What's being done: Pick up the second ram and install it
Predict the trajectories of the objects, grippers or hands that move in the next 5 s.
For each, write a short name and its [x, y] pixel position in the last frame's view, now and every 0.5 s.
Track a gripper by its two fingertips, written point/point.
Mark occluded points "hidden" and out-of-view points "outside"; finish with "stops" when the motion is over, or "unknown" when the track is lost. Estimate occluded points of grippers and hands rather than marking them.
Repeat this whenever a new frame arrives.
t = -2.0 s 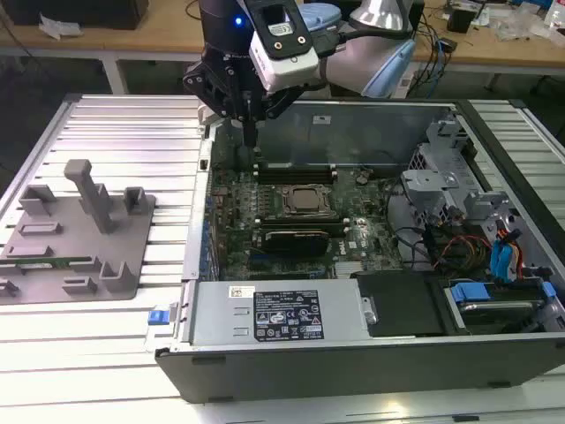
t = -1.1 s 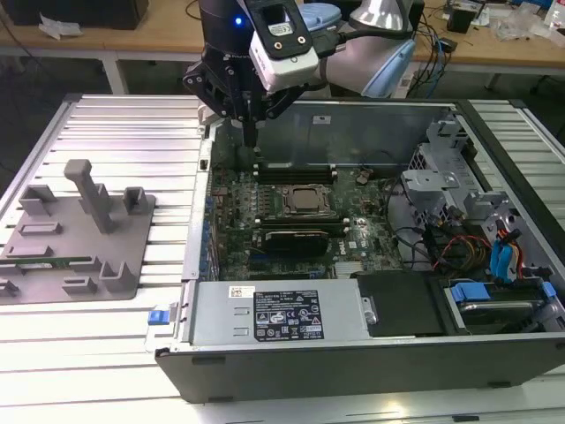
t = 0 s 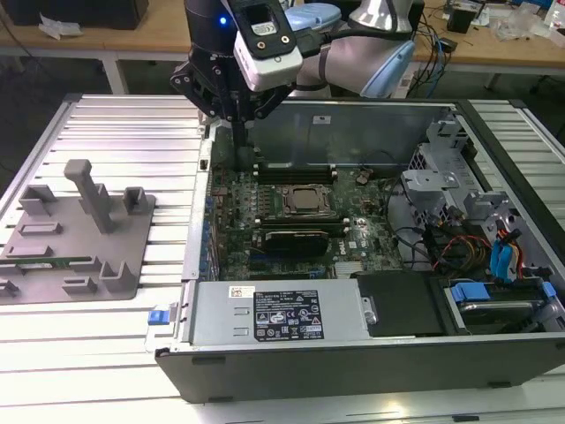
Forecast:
gripper: [238, 158]/[238, 158] [234, 158]/[234, 158] [228, 158]/[228, 158] [223, 158]/[223, 158] [222, 158]/[222, 158] [219, 158]/[219, 158] [217, 158]/[217, 158] [213, 158]/[213, 158] [209, 158]/[209, 158] [205, 157]/[205, 157] [202, 157]/[202, 157]

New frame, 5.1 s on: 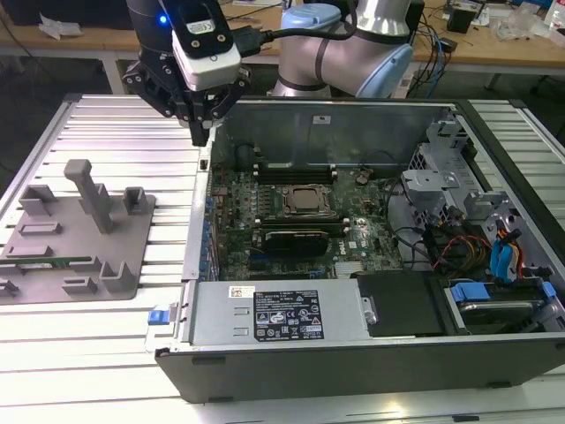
gripper: [200, 157]/[200, 157] [193, 157]/[193, 157] [186, 157]/[186, 157] [182, 157]/[182, 157] [177, 157]/[177, 157] [172, 157]/[172, 157] [162, 157]/[162, 157] [148, 157]/[148, 157] [133, 157]/[133, 157] [120, 157]/[120, 157] [109, 157]/[109, 157]

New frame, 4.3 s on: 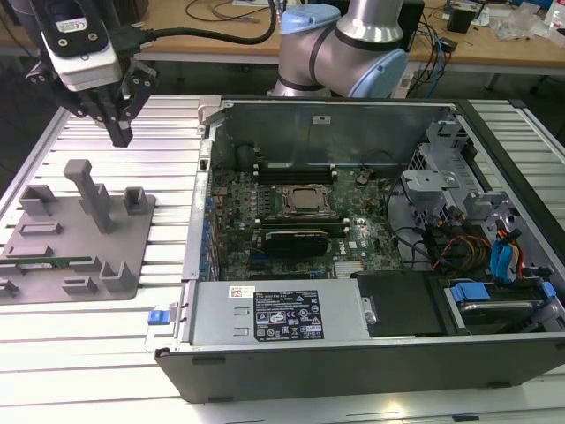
gripper: [125, 157]/[125, 157] [113, 157]/[113, 157] [101, 157]/[101, 157] [92, 158]/[92, 158] [86, 158]/[86, 158] [76, 158]/[76, 158] [60, 161]/[60, 161] [46, 166]/[46, 166] [36, 174]/[36, 174] [24, 178]/[24, 178] [12, 179]/[12, 179]

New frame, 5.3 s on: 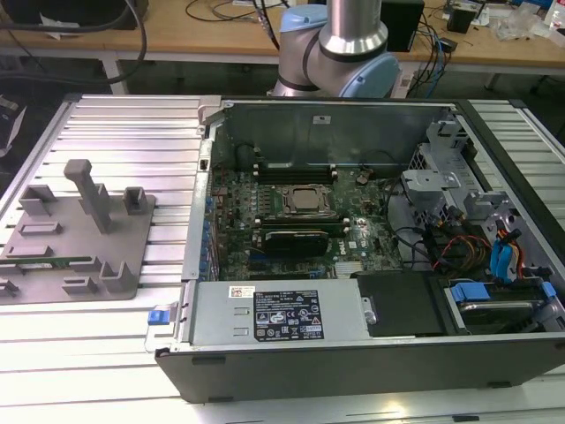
gripper: [10, 180]/[10, 180] [4, 181]/[4, 181] outside outside outside outside outside outside outside [0, 207]/[0, 207] [1, 211]/[1, 211]

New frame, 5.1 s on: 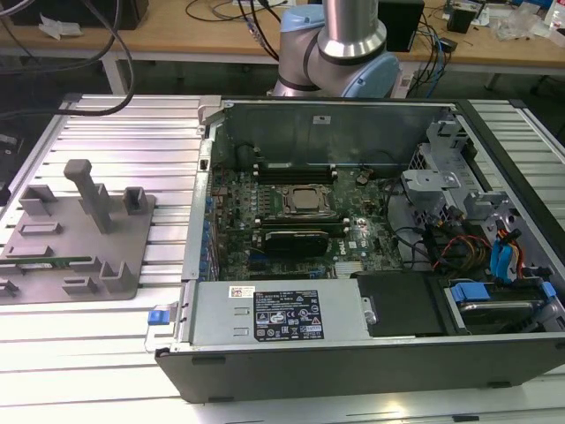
gripper: [1, 212]/[1, 212] [2, 215]/[2, 215] [2, 216]/[2, 216] [1, 217]/[1, 217] [2, 220]/[2, 220] [3, 222]/[3, 222] [4, 224]/[4, 224] [5, 226]/[5, 226] [5, 228]/[5, 228] [7, 231]/[7, 231] [8, 233]/[8, 233]

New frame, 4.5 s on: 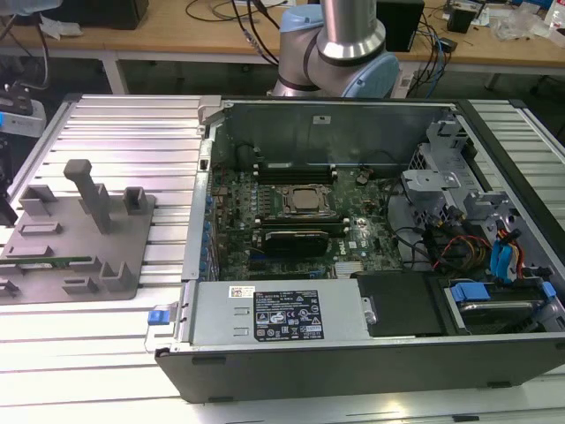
gripper: [7, 231]/[7, 231] [8, 233]/[8, 233] [11, 241]/[11, 241] [18, 254]/[18, 254] [25, 259]/[25, 259] [25, 259]/[25, 259] [29, 252]/[21, 266] [31, 254]/[23, 269] [33, 258]/[27, 273] [36, 263]/[30, 277] [35, 265]/[32, 274]

